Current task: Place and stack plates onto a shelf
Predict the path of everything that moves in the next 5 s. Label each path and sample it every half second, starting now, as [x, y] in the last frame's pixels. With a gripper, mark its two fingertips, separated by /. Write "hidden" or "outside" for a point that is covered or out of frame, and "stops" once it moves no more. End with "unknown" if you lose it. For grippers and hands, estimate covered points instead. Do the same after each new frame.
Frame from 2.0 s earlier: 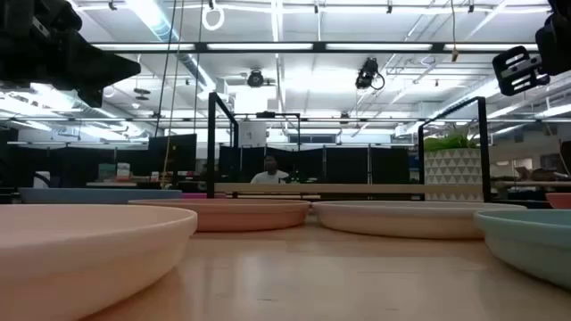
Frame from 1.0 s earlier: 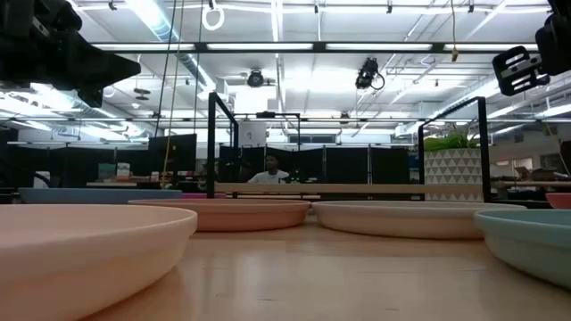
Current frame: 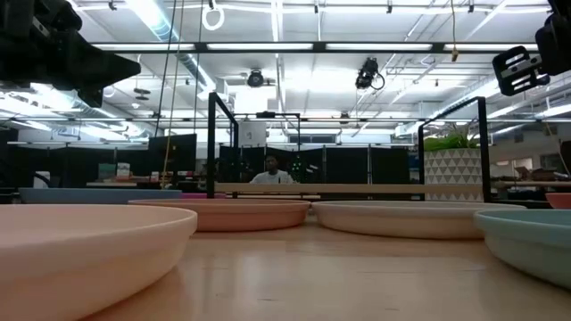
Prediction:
robot's left gripper: [140, 77]/[140, 76] [140, 77]/[140, 76] [115, 10]/[114, 8] [105, 21]/[104, 20] outside outside outside outside stops
robot's right gripper: outside/[561, 20] outside/[561, 20] outside outside outside [436, 28]/[430, 34] [378, 109]/[377, 111] [369, 120]/[368, 123] [396, 184]/[391, 184] [407, 216]/[406, 212] [406, 217]/[405, 215]

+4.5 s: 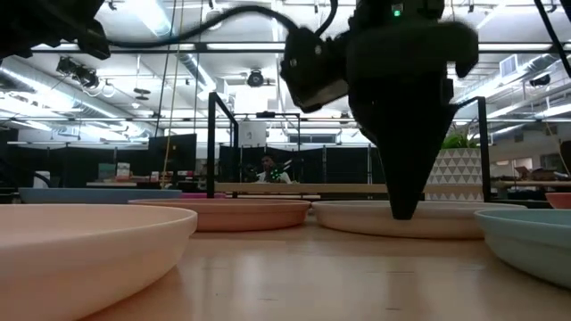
cream plate: [418, 219] [419, 210] [419, 201] [419, 165] [403, 140] [388, 155] [403, 170] [392, 174] stops
salmon plate: [219, 215] [214, 215] [209, 215] stops
robot's right gripper: [407, 216]/[406, 212] [406, 217]/[405, 215] [411, 213]/[411, 213] [420, 131]/[420, 131] [403, 124]/[403, 124] [402, 148]/[402, 148] [403, 165]/[403, 165] [389, 171]/[389, 171] [388, 171]/[388, 171] [389, 171]/[389, 171] [390, 168]/[392, 168]

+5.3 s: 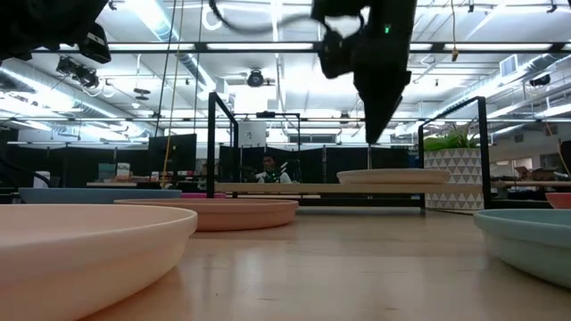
salmon plate: [207, 215] [207, 215] [207, 215] [207, 215] [221, 214] [243, 197] [272, 150] [325, 122] [355, 93] [369, 107] [380, 134]
robot's left gripper: [110, 3]/[109, 2] [110, 2]/[109, 1] [110, 3]/[109, 1] [119, 26]/[117, 25] stops
robot's right gripper: [371, 142]/[372, 144] [409, 128]/[405, 135] [329, 172]/[322, 170] [279, 206]/[270, 196] [288, 224]/[281, 218] [293, 222]/[291, 221] [314, 133]/[312, 133] [370, 117]/[368, 117] [375, 67]/[373, 67] [402, 124]/[401, 124] [401, 156]/[401, 155]

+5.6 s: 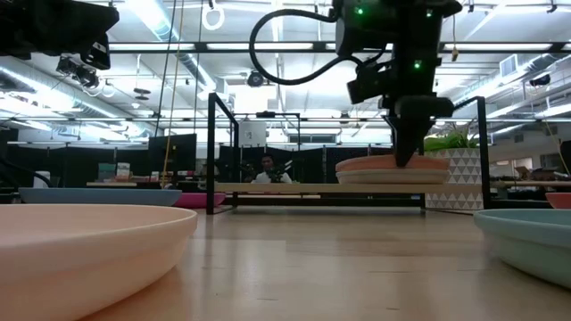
mint green plate: [544, 243] [544, 243] [544, 243] [544, 243] [544, 243] [544, 243] [544, 243] [516, 251] [460, 166] [417, 139] [398, 151]
robot's right gripper: [402, 167]/[401, 166] [393, 154]/[391, 152] [386, 160]/[385, 157] [362, 134]/[362, 135] [341, 81]/[339, 89] [469, 170]/[454, 174] [524, 223]/[502, 221] [489, 214]/[488, 214] [404, 140]/[404, 140] [385, 125]/[385, 125] [382, 138]/[382, 138]

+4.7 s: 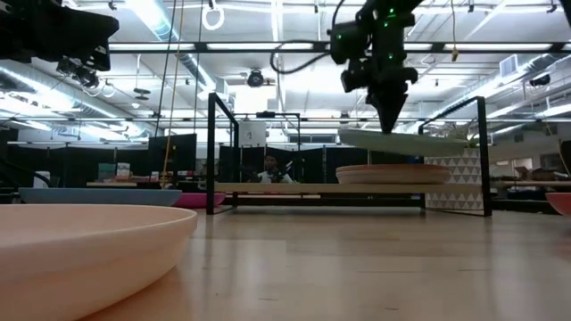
mint green plate: [403, 144] [394, 155] [395, 167] stops
red plate: [562, 203] [562, 203] [562, 203] [562, 203] [562, 203] [562, 203] [554, 200] [535, 192] [516, 184] [397, 134] [304, 117]
robot's right gripper: [387, 134]/[387, 134] [383, 149]/[383, 149] [385, 155]/[384, 156] [359, 136]/[359, 138] [335, 111]/[334, 115] [440, 121]/[438, 127] outside outside outside [377, 69]/[377, 70] [296, 109]/[296, 109]

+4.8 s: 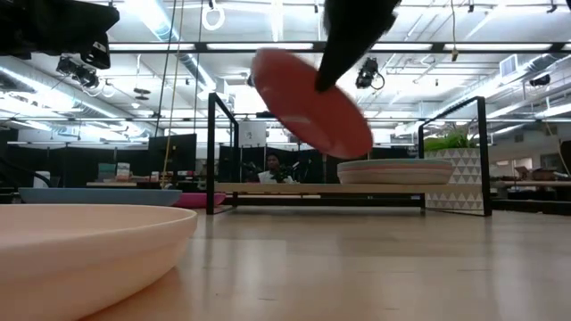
red plate: [311, 103] [294, 137] [293, 148] [284, 168] stops
blue plate: [100, 200] [100, 200] [100, 200] [100, 200] [100, 200] [100, 200] [100, 200] [100, 199] [98, 193] [100, 127] [276, 57]
robot's left gripper: [119, 23]/[118, 22] [119, 23]/[118, 22] [119, 23]/[118, 22] [119, 23]/[118, 22] [119, 14]/[118, 13] [132, 47]/[132, 46] [102, 134]/[101, 133] [102, 179]/[94, 180] [82, 220]/[76, 224] [62, 91]/[61, 91] [248, 40]/[248, 40]
robot's right gripper: [320, 92]/[320, 92] [297, 139]/[297, 139] [298, 148]/[298, 148] [291, 140]/[292, 140] [297, 138]/[296, 137] [312, 178]/[310, 172] [318, 162]/[317, 155] [343, 169]/[341, 162] [342, 154]/[340, 146] [344, 154]/[342, 146] [370, 136]/[367, 129]

